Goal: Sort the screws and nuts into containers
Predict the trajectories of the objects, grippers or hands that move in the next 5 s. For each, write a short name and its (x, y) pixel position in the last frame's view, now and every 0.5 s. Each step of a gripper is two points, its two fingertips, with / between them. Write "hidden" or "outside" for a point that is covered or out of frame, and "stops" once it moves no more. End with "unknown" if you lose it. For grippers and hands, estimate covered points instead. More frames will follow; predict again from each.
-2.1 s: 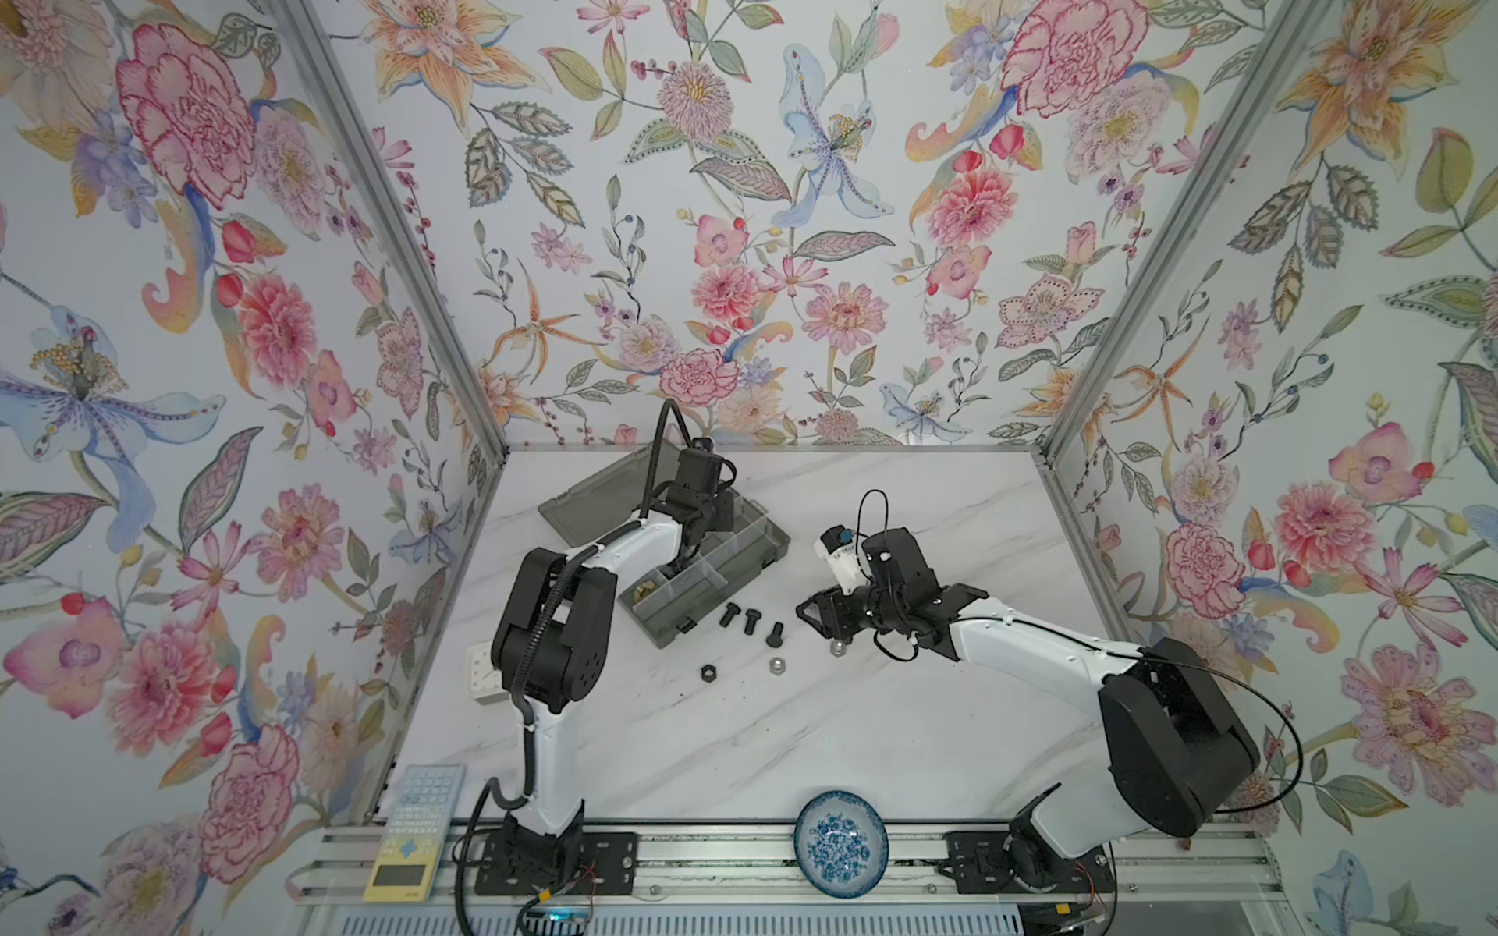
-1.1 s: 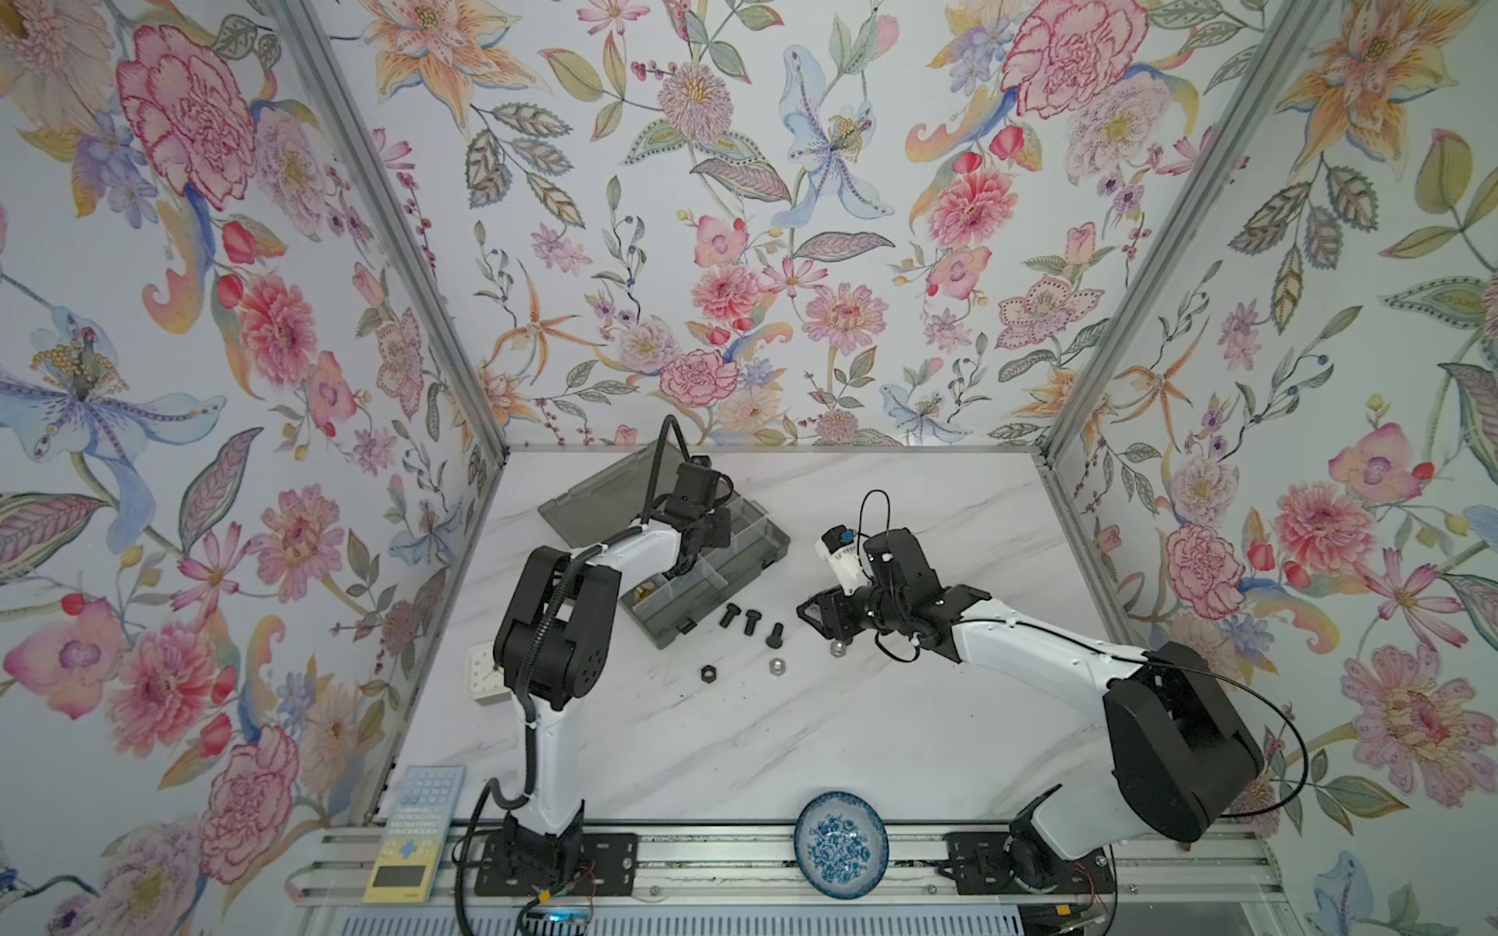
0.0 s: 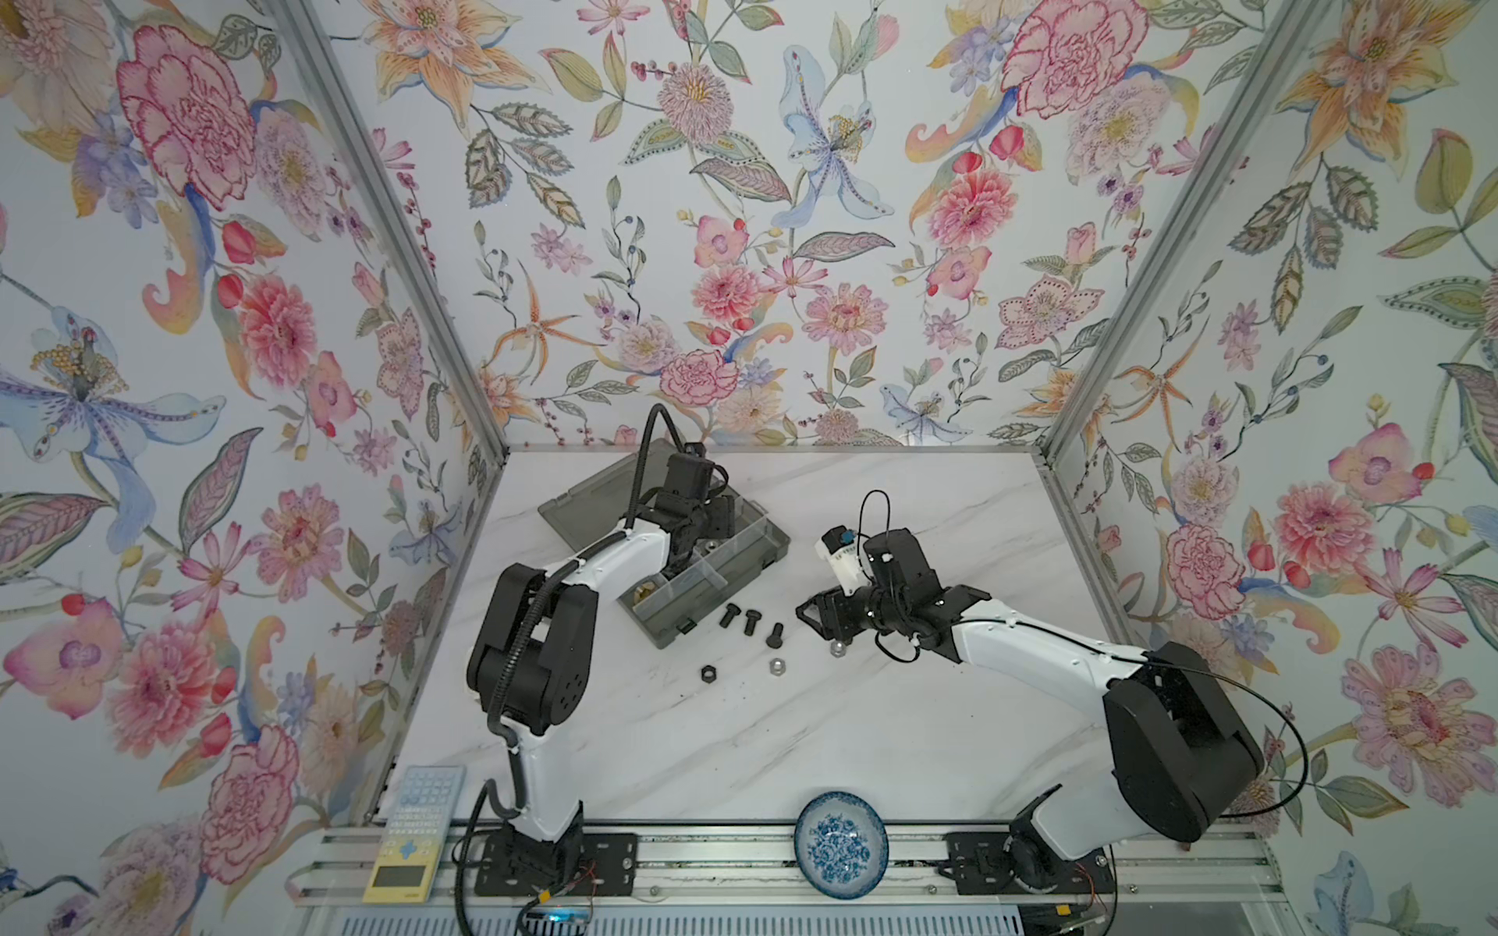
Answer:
robot's left gripper: (692, 510)/(731, 510) (711, 560)/(756, 566) (739, 620)/(797, 626) (760, 652)/(814, 661) (762, 658)/(803, 664) (765, 660)/(796, 665) (766, 662)/(787, 665) (769, 662)/(783, 664) (744, 595)/(759, 596) (701, 515)/(714, 515) (695, 528)/(708, 529)
robot's right gripper: (798, 612)/(821, 602) (798, 615)/(825, 604) (819, 607)/(847, 595) (832, 606)/(862, 595) stops

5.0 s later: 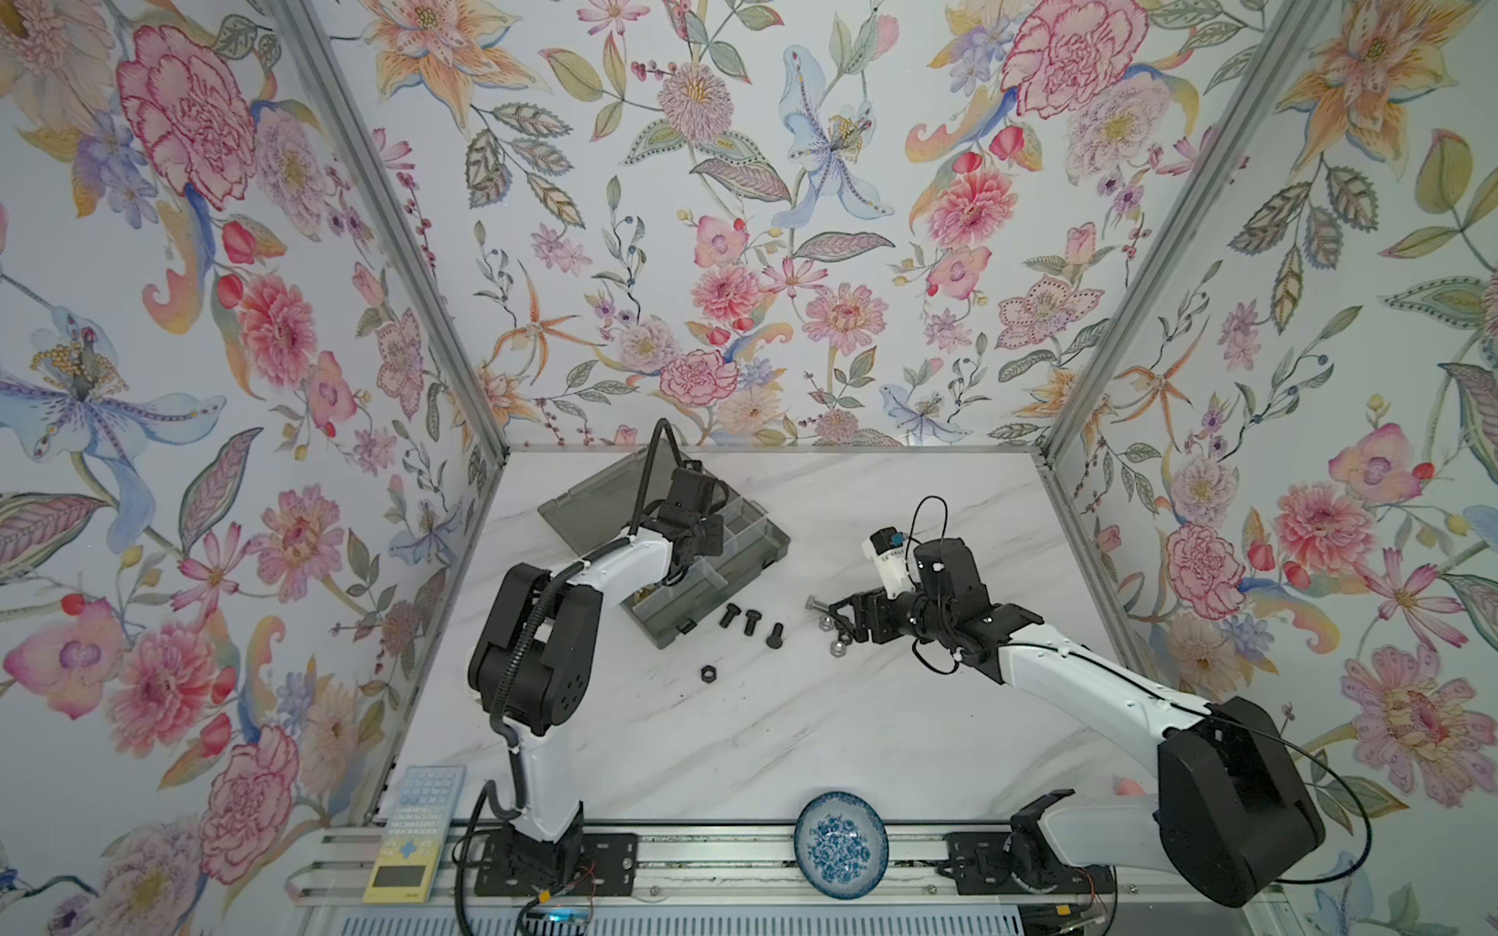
robot's left gripper: (695, 528)/(708, 529) (700, 528)/(712, 529) (702, 529)/(715, 530) (696, 517)/(724, 517) (755, 561)/(793, 567) (795, 614)/(835, 623) (817, 626)/(858, 638) (817, 638)/(854, 650) (822, 639)/(848, 648) stops
robot's right gripper: (831, 610)/(863, 600) (831, 610)/(863, 600) (831, 610)/(863, 600) (831, 611)/(862, 601) (840, 609)/(873, 600) (873, 606)/(909, 604) (885, 605)/(921, 606) stops

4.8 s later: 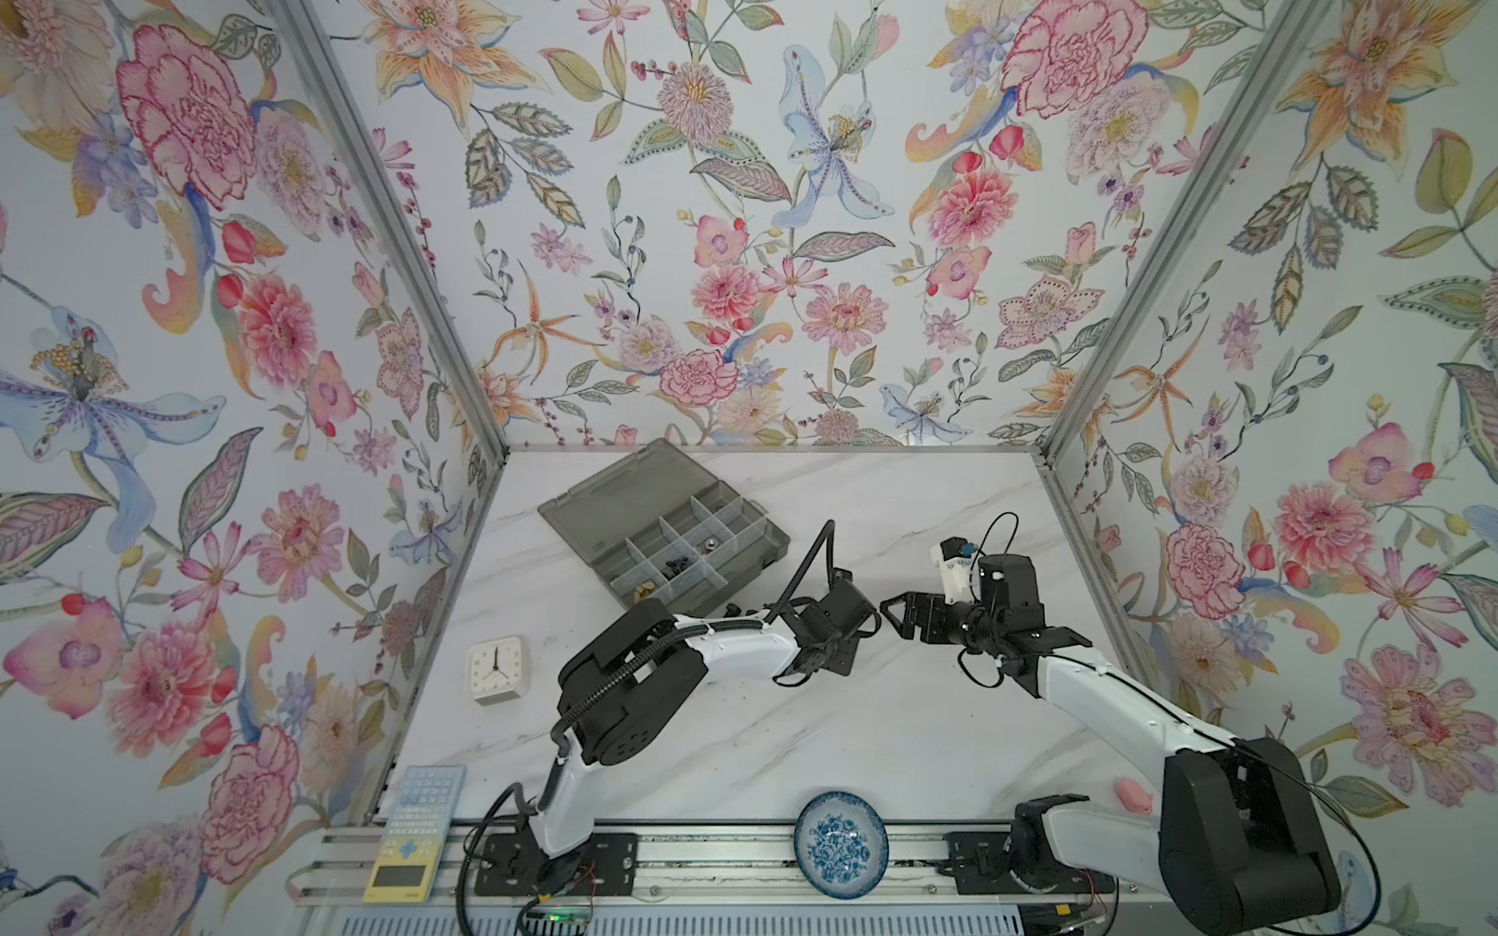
robot's left gripper: (828, 642)/(841, 646) (824, 627)/(837, 631) (743, 552)/(757, 554) (709, 524)/(722, 525) (710, 527)/(722, 528) (705, 530)/(718, 531) (704, 529)/(716, 530) (701, 529)/(717, 530) (693, 525)/(730, 528) (767, 552)/(811, 564) (791, 592)/(828, 604)

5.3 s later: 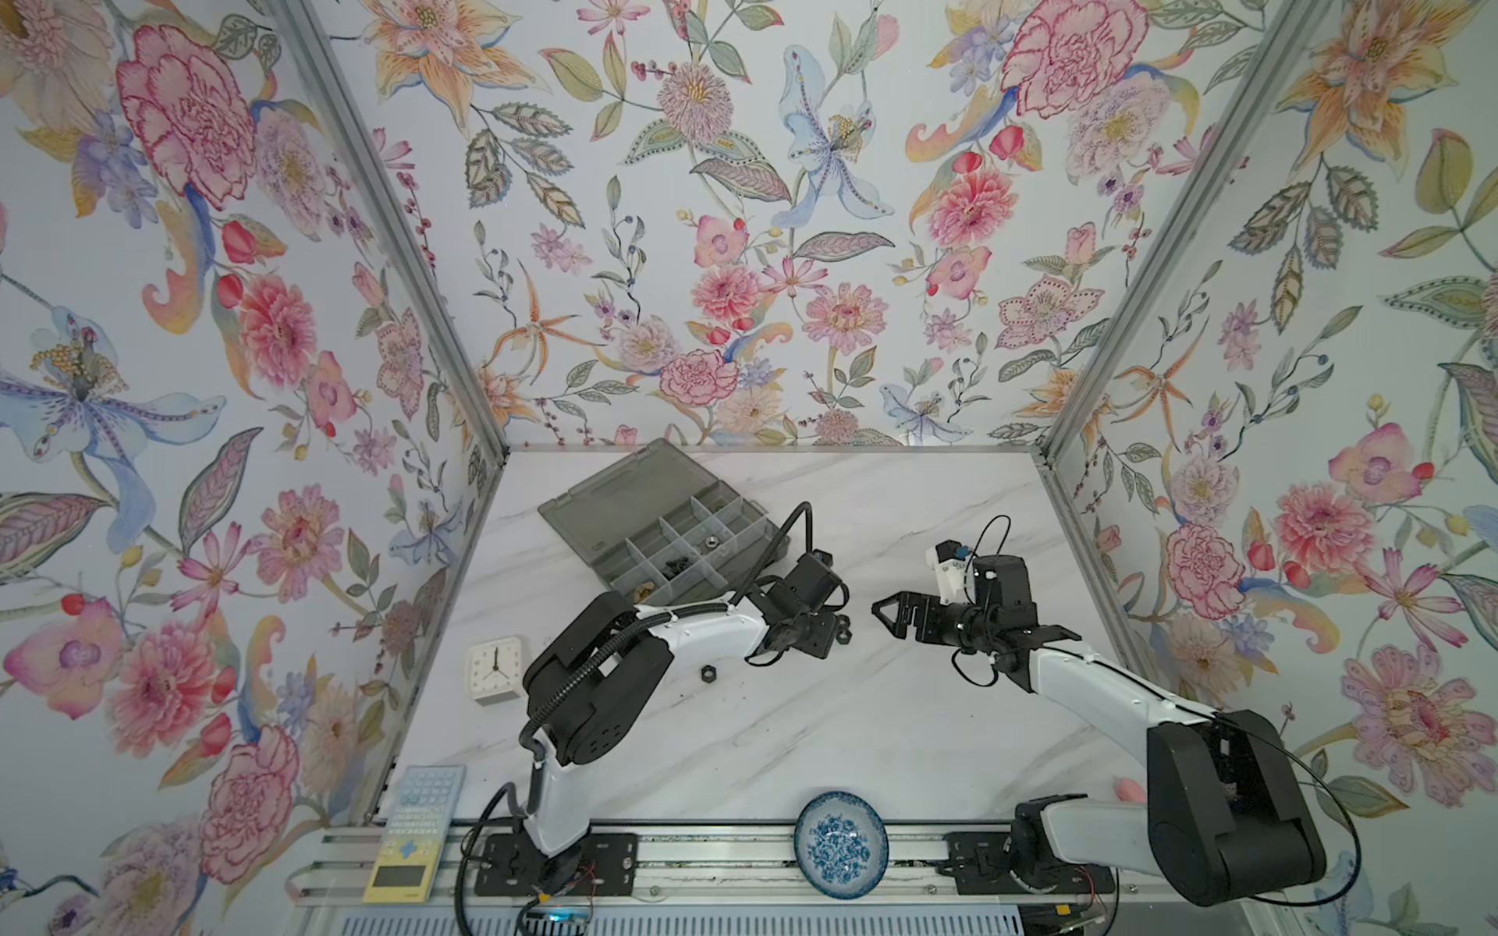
robot's left gripper: (796, 619)/(831, 633) (802, 622)/(834, 636) (808, 622)/(836, 635) (812, 618)/(839, 630) (814, 617)/(838, 627) (818, 619)/(835, 627) (819, 622)/(831, 628) (787, 567)/(799, 572) (711, 524)/(723, 526) (701, 529)/(713, 531) (692, 527)/(721, 531)

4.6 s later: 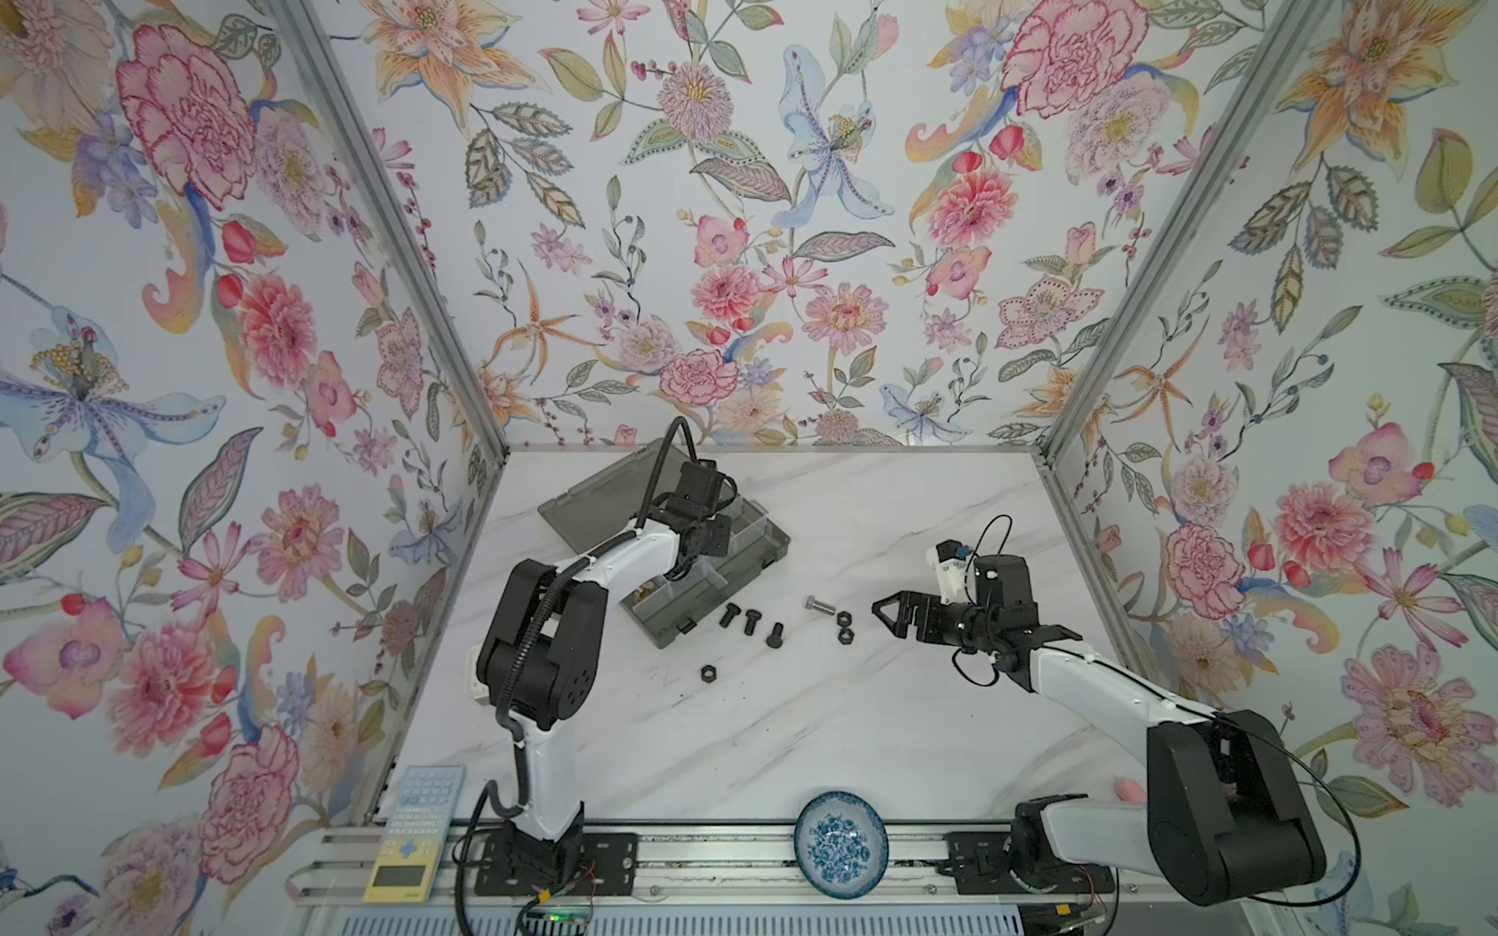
robot's left gripper: (701, 529)/(713, 531) (692, 527)/(722, 531) (689, 515)/(731, 520) (692, 549)/(734, 554) (671, 568)/(716, 571) (643, 600)/(691, 598) (630, 603)/(680, 599) stops
robot's right gripper: (875, 608)/(915, 614) (875, 608)/(915, 614) (874, 608)/(914, 615) (845, 619)/(883, 615) (784, 641)/(818, 613) (723, 665)/(754, 627) (704, 674)/(726, 645) (700, 684)/(719, 658) stops

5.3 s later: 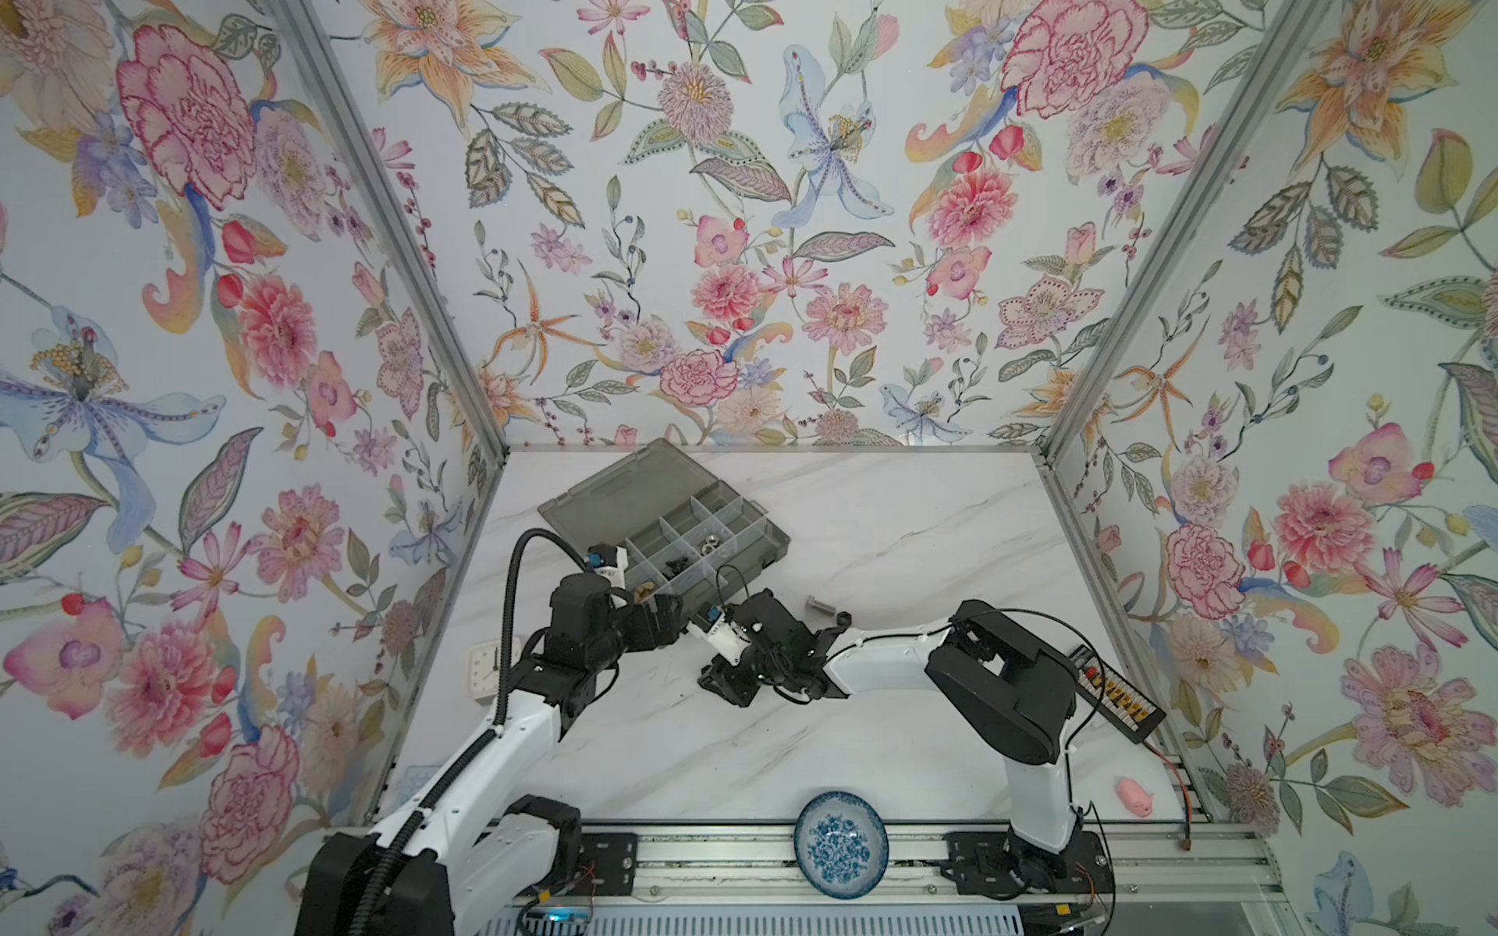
black nut: (707, 674) (713, 663) (731, 603) (742, 532) (742, 518) hidden hidden hidden hidden hidden hidden
robot's right gripper: (700, 684)/(713, 666) (705, 678)/(711, 669) (734, 614)/(741, 606) (740, 519)/(747, 513) (736, 507)/(744, 503) (735, 513)/(746, 507) (763, 534)/(778, 526) (826, 605)/(850, 600) (831, 630)/(856, 626) (833, 637)/(856, 633) (834, 642)/(856, 636)

